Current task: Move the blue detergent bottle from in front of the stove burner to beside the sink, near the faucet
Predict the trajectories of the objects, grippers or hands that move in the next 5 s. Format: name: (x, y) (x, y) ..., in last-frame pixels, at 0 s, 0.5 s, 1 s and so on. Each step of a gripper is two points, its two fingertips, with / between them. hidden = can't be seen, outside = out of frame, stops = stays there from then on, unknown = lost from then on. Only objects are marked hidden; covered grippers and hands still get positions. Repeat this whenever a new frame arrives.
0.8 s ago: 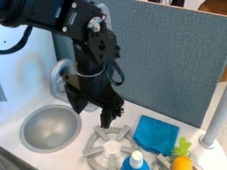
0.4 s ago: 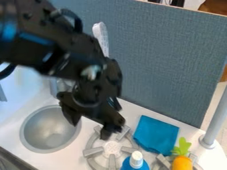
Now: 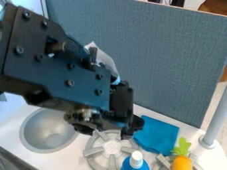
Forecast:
blue detergent bottle: (135, 167) (135, 167) (135, 167) (135, 167) (135, 167) (135, 167) (135, 167) (135, 167) (136, 168) (137, 163) (144, 134)
black robot gripper: (89, 135)/(125, 139) (104, 143)/(136, 136) (120, 151)/(146, 132) (137, 155)/(160, 136) (130, 156)/(154, 140) (123, 157)/(147, 144) (126, 162)/(150, 151) (131, 168)/(156, 158) (134, 169)/(154, 163) (136, 162)/(151, 159) (139, 126)/(153, 120)

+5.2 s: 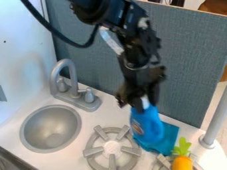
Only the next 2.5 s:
blue detergent bottle: (146, 123) (132, 116) (117, 109) (105, 103) (103, 101) (95, 107)
black robot gripper: (140, 112)/(154, 105) (126, 106)/(138, 99) (111, 99)/(122, 93) (99, 94)/(108, 88) (96, 92)/(106, 86) (93, 95)/(108, 84)

